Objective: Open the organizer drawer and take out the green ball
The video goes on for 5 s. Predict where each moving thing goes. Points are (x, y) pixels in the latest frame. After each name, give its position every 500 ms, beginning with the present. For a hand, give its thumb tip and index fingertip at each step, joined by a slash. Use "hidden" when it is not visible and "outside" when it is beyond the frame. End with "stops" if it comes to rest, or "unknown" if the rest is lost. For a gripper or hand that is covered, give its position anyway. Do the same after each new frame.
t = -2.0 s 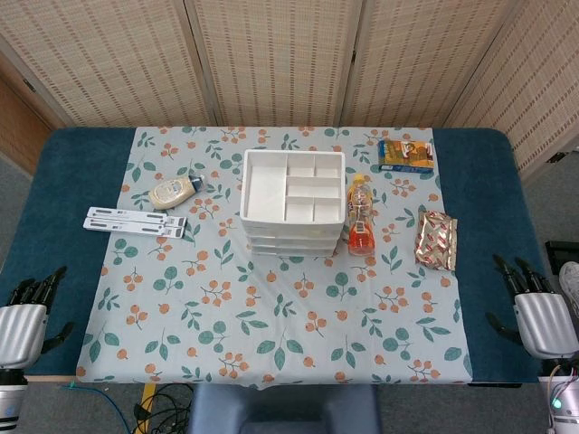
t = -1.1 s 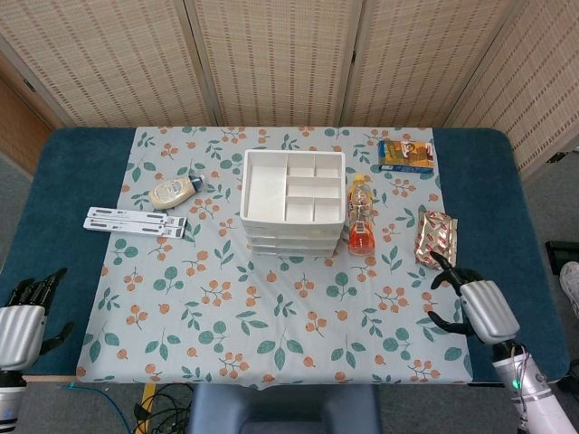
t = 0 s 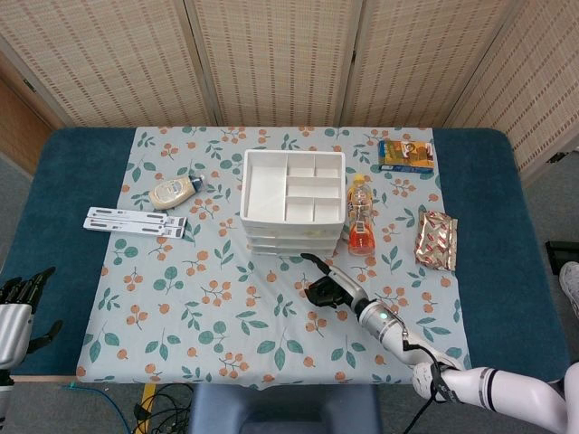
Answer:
clear plastic drawer: (292, 224) (292, 224) (290, 223) (289, 223) (288, 232) (287, 244) (288, 246) (288, 246) (287, 250) (285, 259) (286, 269)
green ball: hidden hidden hidden hidden (280, 238) (280, 248) (277, 252) (278, 252) (277, 257) (274, 269) (275, 279)
right robot hand: (307, 290)/(301, 255) (286, 279)/(280, 245) (279, 277)/(275, 244) (280, 273)/(273, 244) (281, 282)/(272, 254) (285, 300)/(273, 271) (297, 314)/(284, 278) (313, 303)/(300, 263) (315, 298)/(303, 264) (313, 310)/(297, 283) (317, 319)/(299, 290)

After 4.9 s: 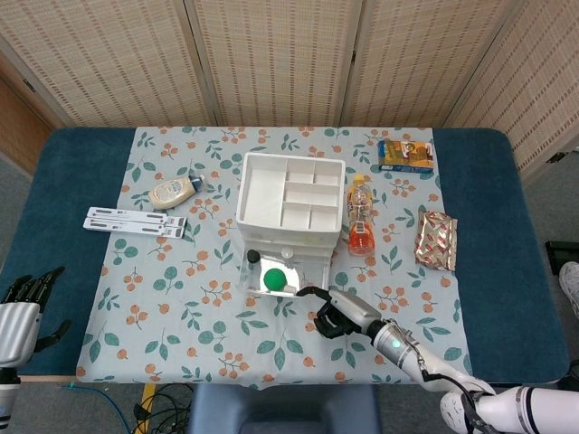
green ball: (275, 279) (274, 279) (275, 279) (275, 279) (275, 279) (270, 279) (266, 280) (267, 280) (267, 278) (273, 275) (339, 278)
left robot hand: (69, 321)/(64, 267) (66, 320)/(61, 266) (63, 322)/(56, 268) (59, 324)/(51, 270) (58, 326)/(48, 272) (55, 328)/(45, 274) (56, 327)/(46, 274) (53, 329)/(43, 275) (53, 330)/(42, 275) (56, 328)/(46, 274) (71, 322)/(64, 268)
right robot hand: (316, 320)/(298, 294) (324, 314)/(304, 272) (307, 298)/(285, 268) (292, 287)/(267, 261) (284, 284)/(257, 257) (278, 285)/(253, 263) (275, 286)/(254, 270) (274, 287)/(253, 271) (274, 285)/(254, 270) (281, 283)/(258, 263) (350, 286)/(331, 260)

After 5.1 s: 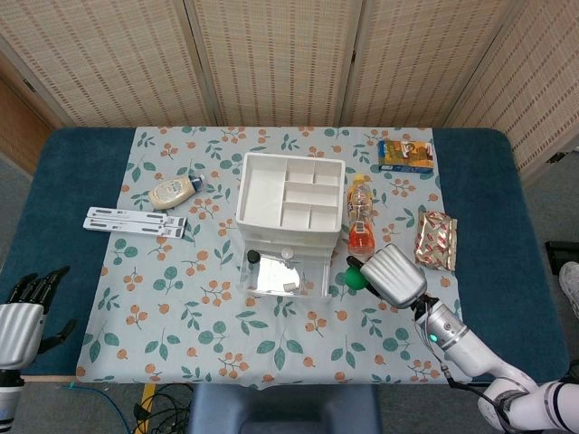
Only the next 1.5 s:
green ball: (356, 278) (362, 284) (352, 285) (341, 283)
right robot hand: (367, 287)/(349, 260) (372, 293)/(357, 268) (361, 294)/(348, 269) (380, 280)/(362, 245)

